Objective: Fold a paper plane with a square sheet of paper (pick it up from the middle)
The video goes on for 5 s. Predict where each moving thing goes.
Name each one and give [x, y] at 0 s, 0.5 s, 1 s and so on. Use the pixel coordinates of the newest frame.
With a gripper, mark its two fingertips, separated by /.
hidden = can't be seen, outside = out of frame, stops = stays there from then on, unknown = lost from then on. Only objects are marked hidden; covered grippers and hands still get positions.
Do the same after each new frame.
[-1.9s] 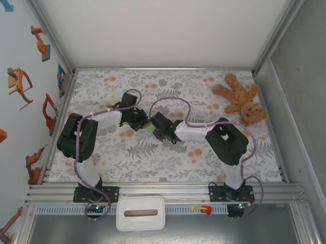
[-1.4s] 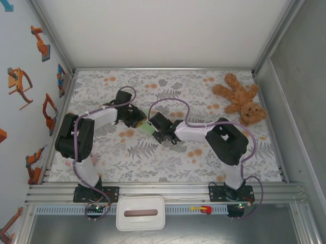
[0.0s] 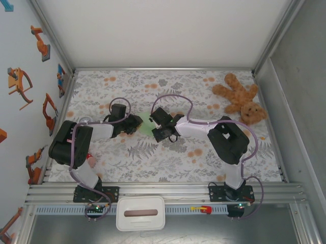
robot's left gripper: [141, 124]/[143, 122] [144, 125]/[145, 123] [145, 125]/[146, 123] [145, 125]/[146, 123] [143, 125]/[145, 123] [130, 123]/[132, 121] [138, 126]/[141, 123] [144, 129]/[146, 128] stops
robot's right gripper: [158, 134]/[158, 134] [157, 133]/[160, 131] [156, 131]/[159, 129] [156, 133]/[159, 131] [157, 133]/[157, 133] [156, 136]/[156, 136] [157, 134]/[157, 134] [156, 134]/[159, 133] [152, 129]/[156, 126] [152, 133]/[153, 132] [154, 134]/[159, 130]

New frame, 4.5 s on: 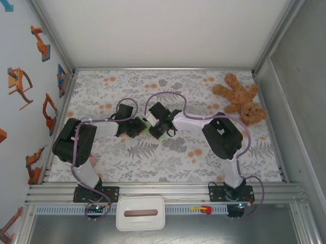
robot's left gripper: [145, 129]/[146, 128] [144, 129]/[145, 128] [144, 129]/[146, 128] [144, 129]/[145, 128] [144, 128]/[145, 127] [138, 126]/[140, 124] [138, 129]/[140, 127] [147, 130]/[150, 128] [150, 130]/[153, 128] stops
robot's right gripper: [152, 133]/[153, 132] [154, 134]/[158, 130] [155, 137]/[159, 132] [157, 137]/[160, 133] [159, 135]/[160, 134] [159, 137]/[159, 137] stops

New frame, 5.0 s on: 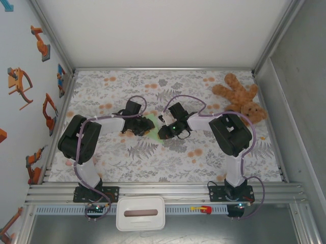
robot's left gripper: [149, 131]/[153, 128] [149, 131]/[154, 129] [149, 131]/[154, 128] [148, 125]/[152, 123] [155, 127]/[156, 126] stops

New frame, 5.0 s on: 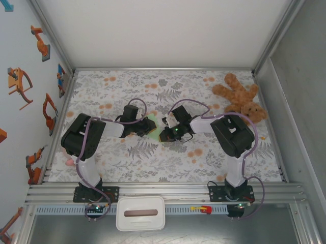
robot's left gripper: [156, 128]/[157, 127] [156, 128]/[157, 127] [154, 128]/[155, 127] [154, 127]/[154, 127] [154, 127]/[154, 127] [154, 127]/[154, 127] [154, 127]/[154, 127] [154, 127]/[154, 127] [154, 127]/[154, 127] [154, 127]/[155, 127] [148, 124]/[150, 123]
robot's right gripper: [159, 140]/[160, 140] [160, 140]/[160, 140] [160, 140]/[160, 140] [157, 135]/[158, 135] [156, 133]/[156, 133] [158, 135]/[158, 135] [155, 133]/[155, 133] [162, 141]/[162, 141] [163, 137]/[163, 137] [158, 136]/[158, 136] [159, 137]/[159, 137]

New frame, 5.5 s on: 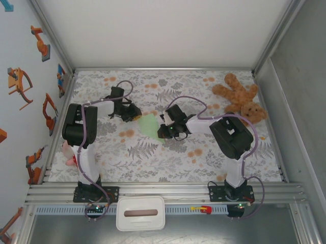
light green folded paper: [151, 127] [151, 127] [151, 127] [152, 117] [153, 101] [152, 100] [151, 98] [143, 96] [130, 103] [128, 112] [134, 118]
robot's left gripper: [139, 117]/[141, 116] [128, 110]/[132, 107] [130, 123]/[135, 116] [135, 120]/[140, 114] [144, 109]/[147, 103] [153, 103]/[154, 101] [153, 105]/[153, 104] [145, 102]/[146, 102] [132, 109]/[133, 109] [136, 118]/[138, 119] [143, 122]/[148, 125]
robot's right gripper: [159, 137]/[159, 137] [155, 130]/[159, 131] [156, 123]/[160, 124] [154, 122]/[154, 122] [154, 100]/[154, 100] [154, 95]/[154, 95] [156, 94]/[158, 96] [176, 95]/[181, 97] [192, 107]/[198, 108] [195, 111]/[200, 113] [195, 112]/[200, 114]

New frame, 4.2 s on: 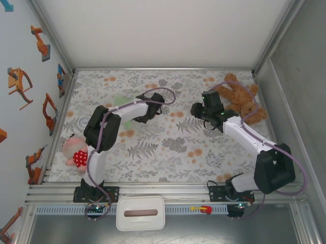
light green folded paper: [125, 109] [131, 114] [137, 120] [138, 118] [140, 115] [151, 117] [159, 124] stops
robot's left gripper: [131, 114]/[133, 115] [136, 120]/[139, 121] [147, 128]/[155, 129] [139, 119]/[147, 117] [136, 119]/[144, 117] [146, 124]/[152, 122] [155, 130]/[158, 129] [154, 129]/[157, 127] [152, 130]/[155, 129] stops
robot's right gripper: [194, 109]/[199, 111] [195, 112]/[200, 114] [195, 112]/[200, 114] [188, 113]/[193, 115] [182, 114]/[187, 117] [177, 119]/[180, 122] [167, 126]/[167, 126] [164, 129]/[164, 129] [164, 126]/[165, 127] [166, 126]/[169, 129] [164, 128]/[166, 130]

